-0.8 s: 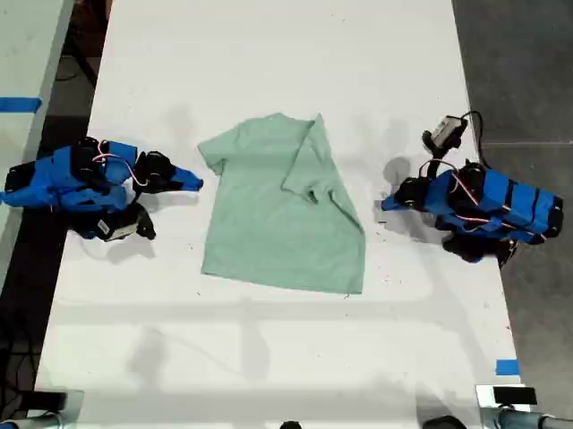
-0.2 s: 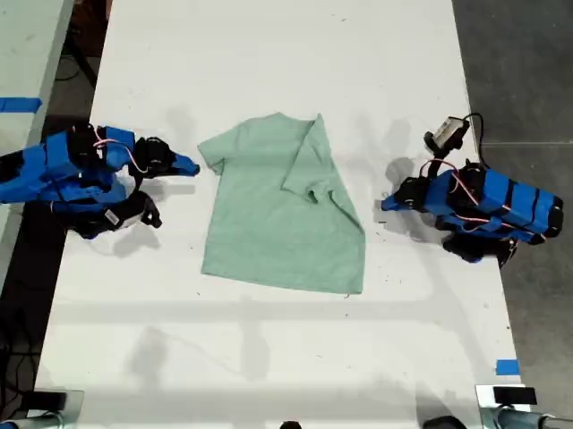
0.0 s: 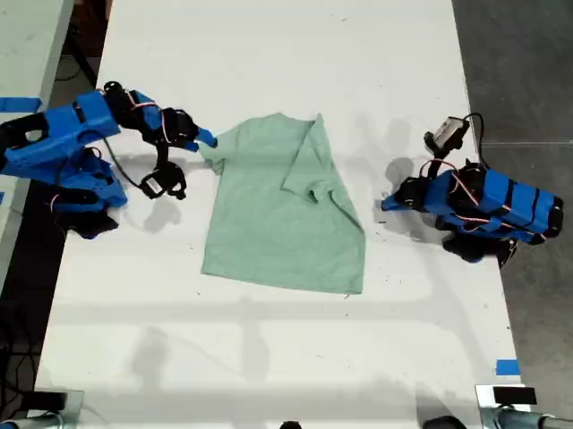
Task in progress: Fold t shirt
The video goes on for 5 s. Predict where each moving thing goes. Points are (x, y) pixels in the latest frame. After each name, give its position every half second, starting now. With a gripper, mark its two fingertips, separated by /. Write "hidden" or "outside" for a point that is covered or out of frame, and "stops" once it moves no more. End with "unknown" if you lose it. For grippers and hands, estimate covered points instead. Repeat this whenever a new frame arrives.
robot's left gripper: (204, 144)/(214, 142) (204, 135)/(219, 134) (205, 134)/(206, 134) (257, 142)/(257, 142) (280, 164)/(293, 162) (213, 110)/(213, 110) (197, 169)/(197, 169) (198, 172)/(198, 172) stops

